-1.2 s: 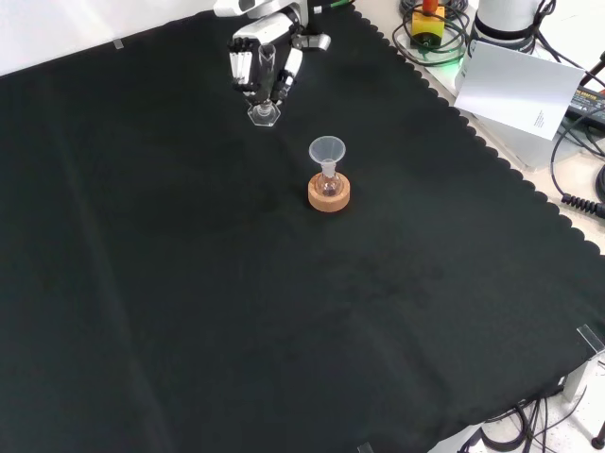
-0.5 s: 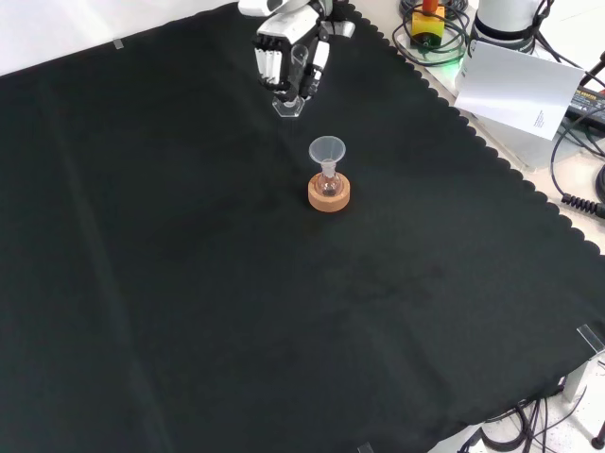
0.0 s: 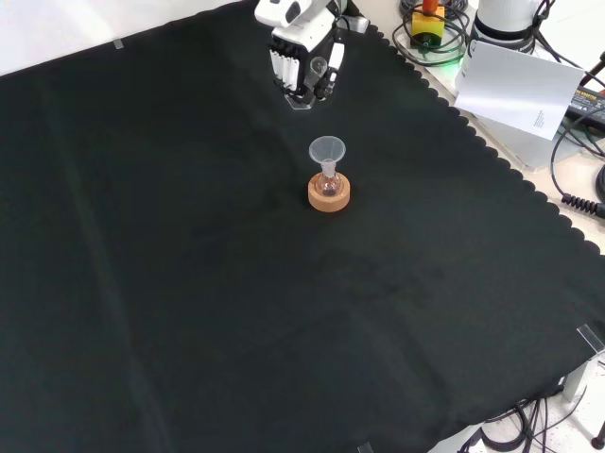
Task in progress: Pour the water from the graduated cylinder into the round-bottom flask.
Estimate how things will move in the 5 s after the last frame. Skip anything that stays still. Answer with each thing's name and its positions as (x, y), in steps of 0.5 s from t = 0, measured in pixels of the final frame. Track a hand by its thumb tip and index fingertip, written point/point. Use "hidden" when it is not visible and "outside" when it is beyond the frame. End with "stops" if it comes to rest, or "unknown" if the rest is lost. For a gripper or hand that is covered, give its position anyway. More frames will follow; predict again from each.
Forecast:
clear graduated cylinder: (309, 82) (316, 86) (316, 91) (316, 94) (317, 98) stops
white five-fingered robot hand: (320, 94)/(303, 94) (328, 100)/(309, 100) (329, 105)/(310, 108) (330, 107)/(310, 111) (331, 109)/(311, 115) (330, 110)/(310, 116) (328, 108)/(308, 116) (326, 106)/(306, 115) stops

